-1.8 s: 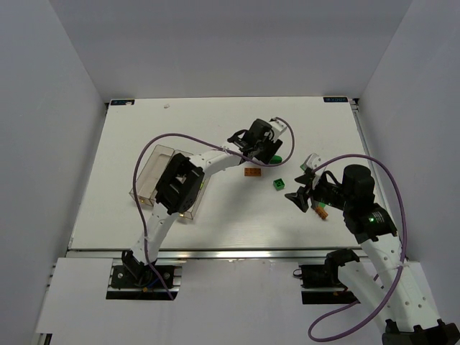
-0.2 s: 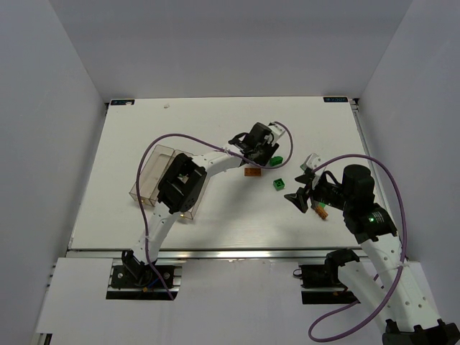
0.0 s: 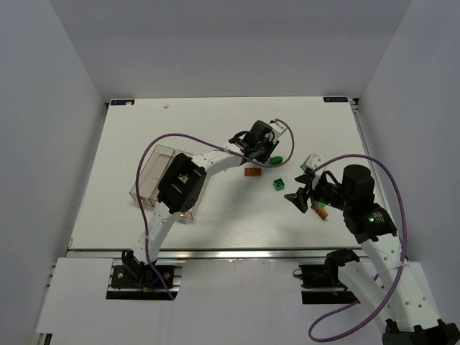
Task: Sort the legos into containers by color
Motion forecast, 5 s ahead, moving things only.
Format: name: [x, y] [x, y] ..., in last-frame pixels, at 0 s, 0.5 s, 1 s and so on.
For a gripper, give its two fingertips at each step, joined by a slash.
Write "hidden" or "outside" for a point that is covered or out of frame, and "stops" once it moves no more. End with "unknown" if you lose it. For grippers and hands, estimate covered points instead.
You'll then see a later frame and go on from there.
small dark green square brick: hidden hidden [257, 152] hidden hidden hidden [163, 201] stops
robot's left gripper: [261, 151]/[267, 156] [263, 152]/[266, 155] [255, 150]/[258, 153] [215, 150]/[219, 152] [181, 164]/[186, 166] [173, 162]/[180, 165] [161, 153]/[185, 157] [173, 145]/[197, 149] [178, 146]/[202, 151] stops
robot's right gripper: [284, 195]/[294, 179] [284, 195]/[295, 179] [285, 195]/[295, 179] [284, 195]/[295, 179] [284, 195]/[295, 179] [284, 196]/[296, 178] [281, 196]/[293, 176] [273, 173]/[284, 155] [272, 172]/[278, 153] [273, 171]/[269, 153] [277, 165]/[274, 152]

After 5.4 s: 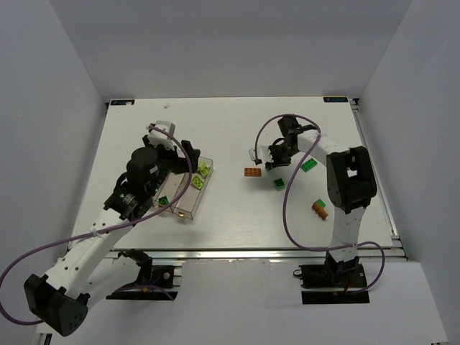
robot's left gripper: [174, 146]/[198, 150] [151, 143]/[178, 144] [131, 143]/[159, 140] [131, 143]/[159, 141] [138, 142]/[165, 142] [177, 144]/[194, 150] [185, 147]/[203, 155] [184, 147]/[202, 154] [184, 147]/[202, 155] [180, 146]/[198, 154] [178, 144]/[196, 154]
robot's right gripper: [273, 167]/[271, 162] [216, 172]/[213, 166] [186, 162]/[184, 157] [175, 166]/[171, 156] [183, 169]/[177, 149] [256, 164]/[263, 145] [282, 180]/[298, 171] [273, 186]/[288, 180] [277, 183]/[283, 180] [241, 182]/[245, 176] [187, 169]/[189, 161]

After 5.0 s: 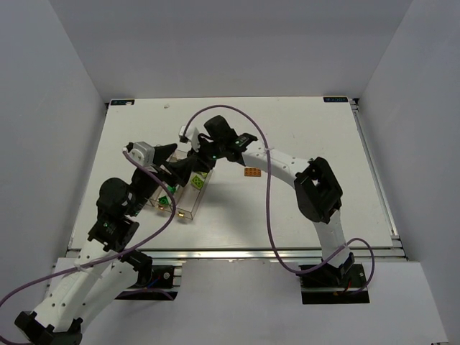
small bright green brick: hidden [321, 204] [321, 204] [321, 204] [321, 204] hidden hidden hidden hidden [300, 182] [275, 188]
orange brick: hidden [320, 211] [320, 211] [320, 211] [320, 211] [320, 211] [318, 212] [316, 212] [316, 213] [305, 195] [278, 191]
robot's left gripper: [177, 144]/[196, 154] [178, 144]/[197, 155] [179, 144]/[198, 155] [180, 144]/[199, 156] [181, 145]/[200, 156] [182, 145]/[200, 157] [183, 146]/[201, 157] [183, 146]/[201, 157] [185, 146]/[203, 158] [209, 155]/[223, 170] [236, 177]/[243, 190]
robot's right gripper: [193, 170]/[195, 162] [168, 167]/[170, 160] [168, 173]/[175, 155] [238, 164]/[243, 145] [296, 177]/[308, 161] [317, 197]/[330, 182] [319, 216]/[326, 209] [319, 219]/[323, 215] [317, 219]/[319, 217] [308, 200]/[309, 197] [284, 193]/[285, 189]

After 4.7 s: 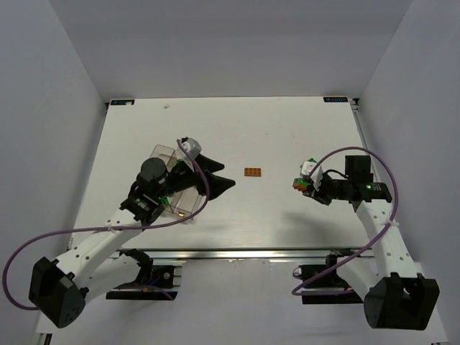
small bright green brick: [300, 182] [263, 190] [247, 189] [247, 192] [246, 192] [246, 191] [245, 193] [244, 197] [241, 187] [224, 171] hidden
orange brick: [300, 186] [270, 193] hidden hidden hidden hidden hidden [249, 204] [245, 216] [245, 207] hidden
robot's left gripper: [225, 166]/[235, 181] [238, 179]/[246, 192] [238, 181]/[246, 193] [239, 184]/[247, 194] [240, 185]/[247, 195] [242, 188]/[246, 193] [242, 191]/[245, 196] [240, 195]/[244, 200] [241, 189]/[245, 194] [217, 170]/[225, 172] [177, 164]/[185, 164]
robot's right gripper: [303, 193]/[304, 189] [267, 199]/[267, 195] [254, 194]/[254, 190] [252, 195]/[251, 191] [251, 195]/[251, 191] [250, 194]/[250, 190] [249, 197]/[249, 193] [249, 202]/[248, 199] [250, 218]/[249, 215] [249, 208]/[249, 204] [252, 209]/[252, 205]

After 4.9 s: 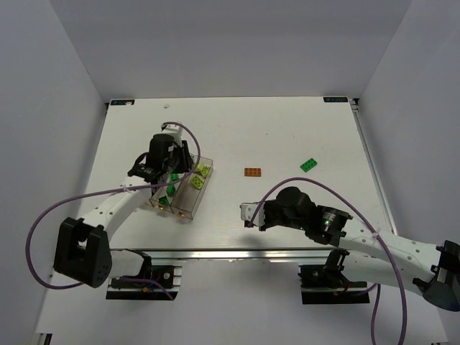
orange brick: hidden hidden hidden hidden hidden [162, 177] hidden hidden [154, 181] stops
robot's left gripper: [184, 161]/[192, 161] [169, 165]/[178, 164] [163, 168]/[179, 168] [154, 143]/[173, 142] [141, 138]/[161, 136] [130, 139]/[151, 137] [131, 139]/[151, 137] [133, 139]/[154, 137] [137, 137]/[158, 137] [148, 137]/[168, 139] [152, 137]/[172, 140]
robot's right gripper: [252, 209]/[252, 205] [252, 210]/[252, 206] [253, 210]/[253, 206] [248, 208]/[248, 204] [204, 177]/[203, 173] [172, 170]/[171, 168] [162, 170]/[160, 168] [161, 174]/[150, 158] [184, 172]/[175, 154] [236, 160]/[237, 138] [250, 169]/[254, 152]

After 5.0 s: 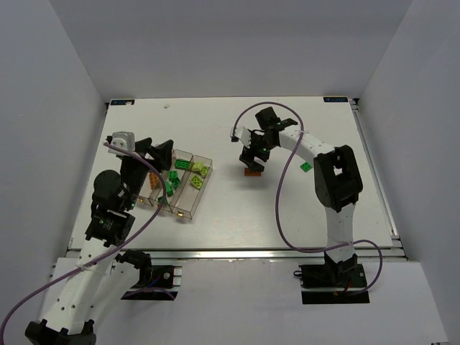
flat orange rectangular lego: [252, 172] [252, 172] [252, 172] [251, 173] hidden hidden hidden hidden hidden [158, 177] [158, 177]
robot's right gripper: [250, 171]/[254, 154] [250, 175]/[254, 158] [251, 179]/[254, 164] [249, 178]/[250, 171] [216, 181]/[213, 173] [193, 173]/[189, 166] [171, 165]/[167, 159] [163, 171]/[159, 165] [164, 174]/[156, 161] [166, 175]/[157, 158] [196, 169]/[188, 152]

